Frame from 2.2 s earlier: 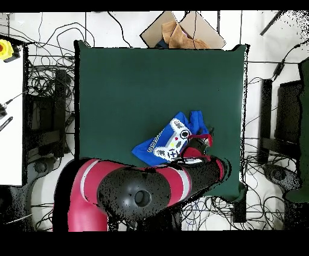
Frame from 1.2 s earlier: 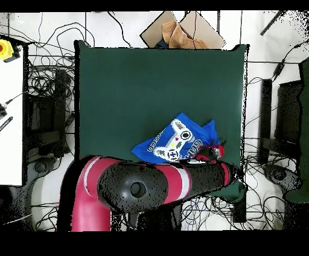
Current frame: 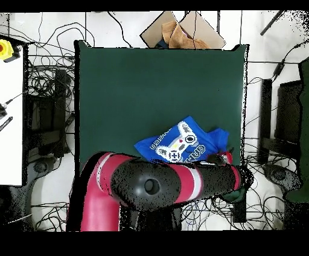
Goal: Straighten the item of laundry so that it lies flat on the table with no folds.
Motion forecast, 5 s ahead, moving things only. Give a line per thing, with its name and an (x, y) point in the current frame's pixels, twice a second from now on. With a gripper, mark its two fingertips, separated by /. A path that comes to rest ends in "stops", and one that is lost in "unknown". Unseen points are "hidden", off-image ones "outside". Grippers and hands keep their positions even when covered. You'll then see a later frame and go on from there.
gripper: (223, 153)/(231, 151) (234, 176)/(242, 175) (229, 187)/(237, 185) (220, 185)/(229, 185) (210, 179)/(218, 179) (196, 170)/(204, 170) (183, 167)/(191, 168) (184, 168)/(193, 169) (183, 164)/(192, 165) (179, 151)/(187, 151) (180, 150)/(188, 148)

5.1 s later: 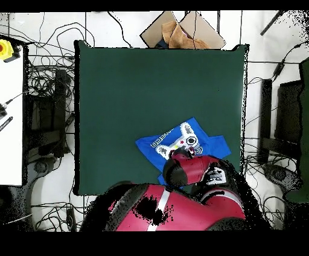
gripper: (180, 150)/(188, 148) (180, 149)/(188, 148) (179, 150)/(187, 149) (173, 153)/(182, 153) (165, 155)/(173, 155) (154, 152)/(162, 152) (137, 156)/(145, 155) (141, 161)/(149, 160) (151, 154)/(159, 154) (154, 144)/(162, 145) (163, 140)/(171, 141)

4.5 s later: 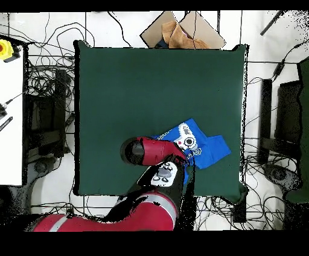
gripper: (153, 147)/(161, 148) (161, 140)/(169, 141) (164, 139)/(172, 140) (165, 138)/(173, 139) (165, 137)/(173, 138) (167, 133)/(175, 135) (169, 128)/(177, 130) (166, 125)/(174, 127) (167, 130)/(175, 132) (172, 136)/(180, 137) (176, 135)/(184, 136)

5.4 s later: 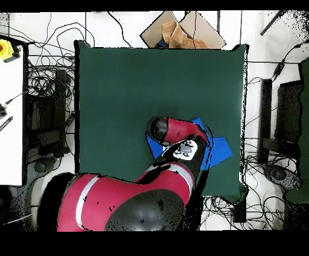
blue printed T-shirt: (185, 150) (185, 150) (183, 149) (179, 150) (173, 150) (168, 149) (167, 149) (167, 149) (167, 149) (169, 150) (174, 152)
gripper: (179, 133)/(179, 133) (178, 133)/(178, 133) (176, 132)/(176, 132) (168, 131)/(168, 131) (157, 132)/(157, 132) (148, 139)/(148, 139) (146, 141)/(146, 141) (149, 138)/(149, 138) (150, 139)/(150, 139) (159, 146)/(159, 146) (168, 154)/(168, 154)

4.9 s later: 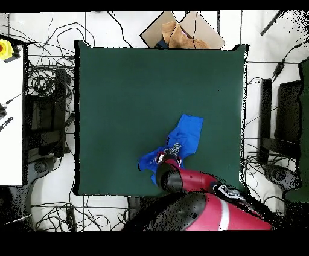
gripper: (167, 154)/(167, 154) (167, 154)/(167, 154) (167, 154)/(167, 154) (159, 158)/(159, 158) (154, 154)/(163, 156) (155, 153)/(163, 155) (153, 151)/(161, 153) (145, 147)/(154, 149) (138, 150)/(145, 152) (145, 158)/(145, 158) (145, 162)/(145, 162)

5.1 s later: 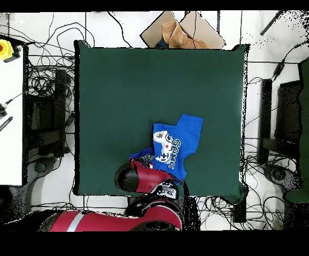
gripper: (145, 163)/(145, 163) (145, 161)/(145, 161) (144, 153)/(144, 153) (143, 152)/(143, 152) (145, 151)/(145, 151) (145, 154)/(145, 154) (146, 152)/(146, 152) (138, 137)/(138, 137) (126, 133)/(126, 133) (125, 135)/(125, 135) (127, 137)/(127, 137)

